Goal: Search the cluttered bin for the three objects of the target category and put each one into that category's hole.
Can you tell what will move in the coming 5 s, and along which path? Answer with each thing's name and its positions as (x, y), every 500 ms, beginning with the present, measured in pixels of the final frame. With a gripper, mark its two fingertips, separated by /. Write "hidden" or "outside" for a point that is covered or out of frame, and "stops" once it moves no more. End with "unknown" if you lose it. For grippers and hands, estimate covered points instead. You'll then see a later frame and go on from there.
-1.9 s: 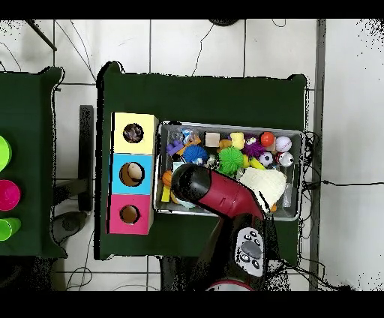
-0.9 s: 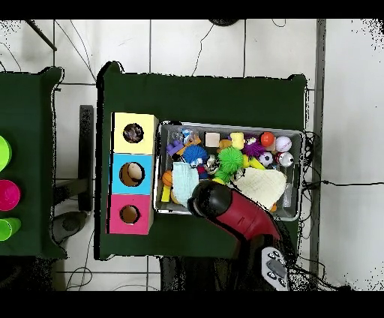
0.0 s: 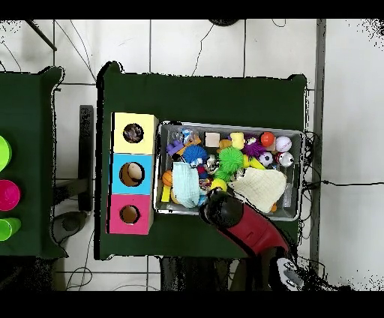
gripper: (219, 197)/(226, 206) (217, 200)/(223, 210) (208, 199)/(215, 208) (199, 197)/(206, 207) (197, 199)/(204, 208) (199, 196)/(205, 206) (203, 187)/(210, 197) (204, 184)/(211, 193) (205, 180)/(212, 189) stops

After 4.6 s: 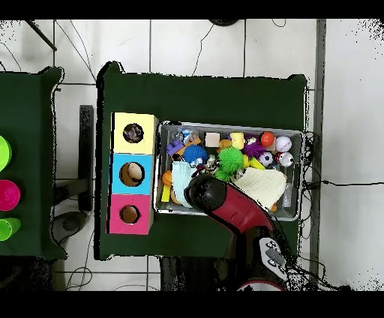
small multicolored patterned toy: hidden hidden hidden hidden hidden hidden hidden hidden (186, 156) (186, 157) (200, 162)
light blue cloth: (184, 183) (184, 183) (184, 183) (186, 184) (186, 184) (185, 183) (181, 183) (180, 179) (184, 169) (185, 166) (191, 167)
multicolored pom-pom caterpillar: (210, 174) (210, 174) (210, 174) (211, 174) (211, 174) (210, 173) (208, 169) (205, 161) (202, 150) (202, 148) (217, 152)
gripper: (206, 177)/(212, 186) (205, 178)/(212, 187) (204, 180)/(211, 189) (205, 178)/(211, 187) (208, 179)/(208, 180) (208, 178)/(209, 179) (204, 179)/(205, 180) (200, 173)/(201, 174) (206, 156)/(207, 157) (207, 154)/(208, 155) (216, 157)/(216, 158)

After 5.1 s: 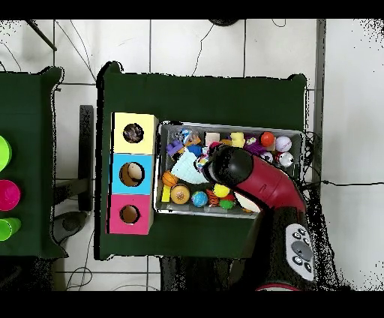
small multicolored patterned toy: (203, 163) (216, 167) (217, 167) (213, 168) (211, 169) (210, 169) hidden hidden hidden hidden hidden
light blue cloth: (193, 167) (206, 170) stops
multicolored pom-pom caterpillar: (220, 153) (233, 160) (233, 161) (231, 160) (230, 160) (228, 160) stops
gripper: (226, 159)/(227, 160) (241, 166)/(242, 167) (238, 164)/(242, 169) (234, 162)/(241, 171) (230, 161)/(238, 170) (227, 160)/(235, 169) (219, 159)/(227, 168) (215, 158)/(224, 166) (214, 158)/(223, 167) (212, 162)/(221, 170) (211, 166)/(218, 172)

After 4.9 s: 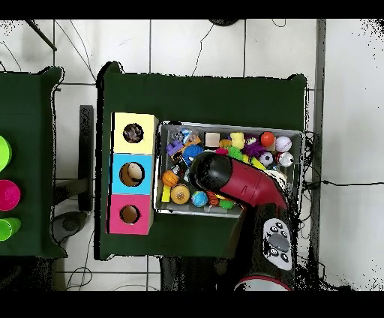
gripper: (211, 164)/(220, 173) (212, 169)/(212, 169) (213, 170)/(213, 170) (211, 168)/(211, 168) (209, 166)/(209, 166) (206, 163)/(216, 171) (209, 167)/(218, 175) (217, 167)/(225, 175) (217, 166)/(225, 174) (213, 163)/(221, 172) (208, 163)/(216, 172)

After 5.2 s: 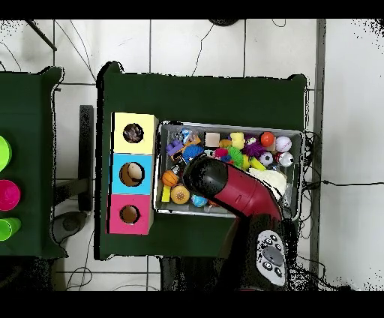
small multicolored patterned toy: hidden (215, 163) (215, 163) (216, 163) (218, 164) (219, 163) (215, 157) (206, 144) (190, 121) (168, 98) (155, 93)
gripper: (208, 163)/(216, 172) (206, 163)/(214, 172) (205, 167)/(213, 175) (207, 172)/(215, 181) (214, 177)/(214, 177) (215, 175)/(215, 175) (209, 174)/(209, 174) (199, 161)/(199, 161) (183, 134)/(183, 134) (163, 112)/(163, 112) (147, 105)/(147, 105)

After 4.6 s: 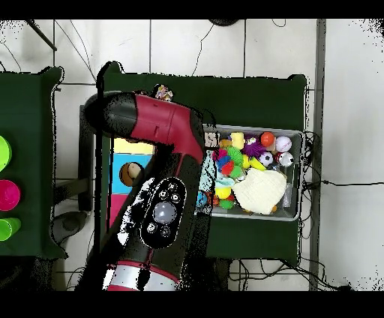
small multicolored patterned toy: (163, 94) (153, 93) (142, 94) (133, 100) (135, 104) (141, 106) (147, 106) (148, 109) (147, 113) (146, 119) (146, 122)
gripper: (159, 109)/(159, 109) (145, 105)/(145, 105) (139, 109)/(139, 109) (131, 116)/(131, 116) (131, 120)/(131, 120) (138, 122)/(138, 122) (144, 122)/(144, 122) (146, 125)/(146, 125) (144, 127)/(144, 127) (144, 135)/(144, 135) (144, 137)/(144, 137)

